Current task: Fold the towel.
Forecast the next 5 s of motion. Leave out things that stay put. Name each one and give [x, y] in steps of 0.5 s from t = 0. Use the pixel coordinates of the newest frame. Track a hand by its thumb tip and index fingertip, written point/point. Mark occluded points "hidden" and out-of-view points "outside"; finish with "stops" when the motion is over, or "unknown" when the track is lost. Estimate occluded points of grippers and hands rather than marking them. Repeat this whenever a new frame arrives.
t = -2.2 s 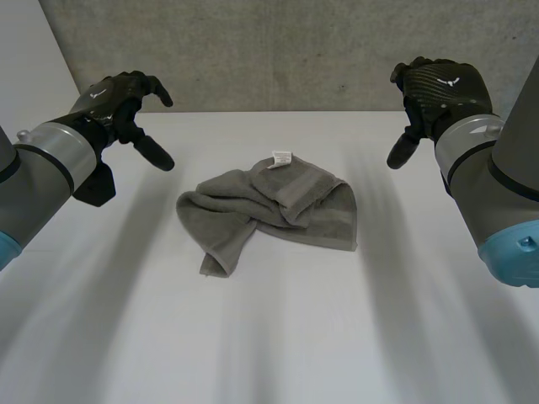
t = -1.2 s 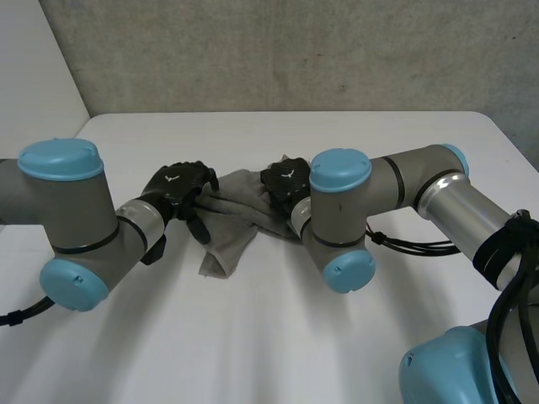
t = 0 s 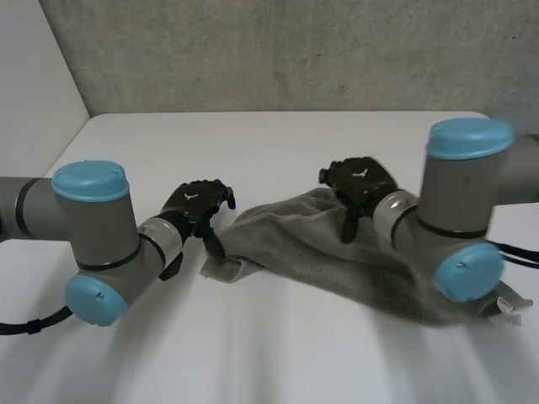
grey towel: [354, 256] [352, 258] [351, 260] [311, 198] [244, 97] [226, 205] [226, 207] [230, 209] [232, 208] [235, 207] [237, 207]
left robot hand: [221, 257]/[232, 207] [230, 256]/[241, 218] [238, 255]/[250, 229] [211, 189]/[220, 165] [160, 77]/[171, 52] [173, 236]/[178, 212] [158, 250]/[160, 217] [150, 249]/[161, 210] [151, 249]/[163, 210] [153, 245]/[168, 207] [164, 250]/[183, 215]
right robot hand: [346, 240]/[323, 180] [347, 244]/[322, 196] [347, 248]/[322, 212] [355, 188]/[335, 157] [355, 94]/[335, 57] [359, 220]/[337, 191] [373, 227]/[356, 202] [378, 230]/[362, 207] [386, 222]/[373, 200] [403, 206]/[392, 185] [412, 201]/[403, 181]

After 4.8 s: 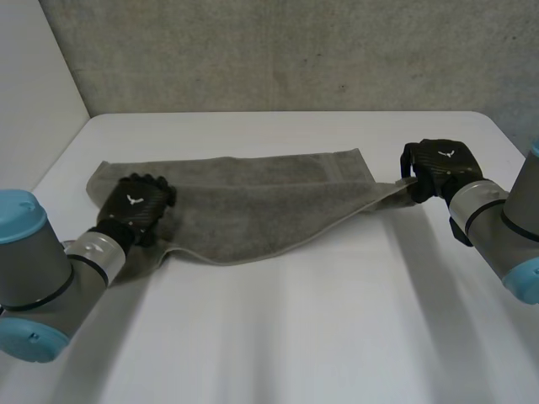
grey towel: [237, 207] [237, 207] [237, 205] [238, 202] [243, 186] [251, 175] [256, 201] [255, 204] [249, 198] [249, 199] [251, 204]
left robot hand: [153, 242]/[172, 204] [175, 257]/[192, 228] [172, 249]/[180, 230] [150, 247]/[155, 225] [119, 213]/[129, 185] [97, 169]/[109, 137] [124, 180]/[135, 158] [136, 182]/[149, 158] [131, 144]/[147, 111] [122, 157]/[138, 117] [112, 185]/[129, 138]
right robot hand: [414, 196]/[405, 176] [411, 206]/[401, 186] [411, 208]/[400, 189] [411, 208]/[400, 189] [422, 180]/[410, 159] [429, 149]/[415, 124] [402, 175]/[386, 146] [391, 184]/[379, 156] [392, 176]/[377, 128] [395, 194]/[377, 139] [398, 219]/[378, 163]

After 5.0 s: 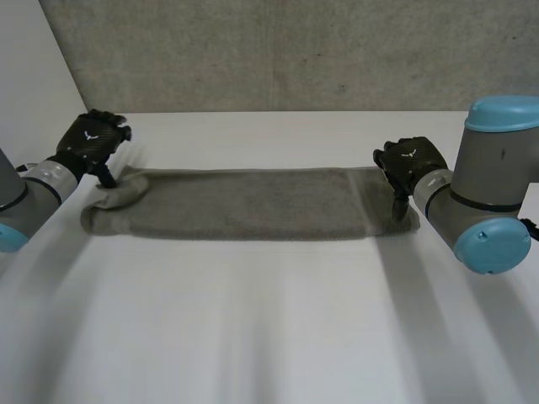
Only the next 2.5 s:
grey towel: [251, 204] [251, 204] [251, 204] [307, 210] [282, 215] [269, 220]
left robot hand: [112, 185]/[129, 138] [89, 162]/[93, 111] [107, 210]/[119, 156] [115, 200]/[123, 141] [137, 184]/[147, 120] [170, 214]/[183, 156]
right robot hand: [398, 219]/[378, 163] [398, 234]/[378, 176] [394, 224]/[378, 195] [472, 220]/[461, 195] [298, 178]/[275, 146] [305, 229]/[277, 181]

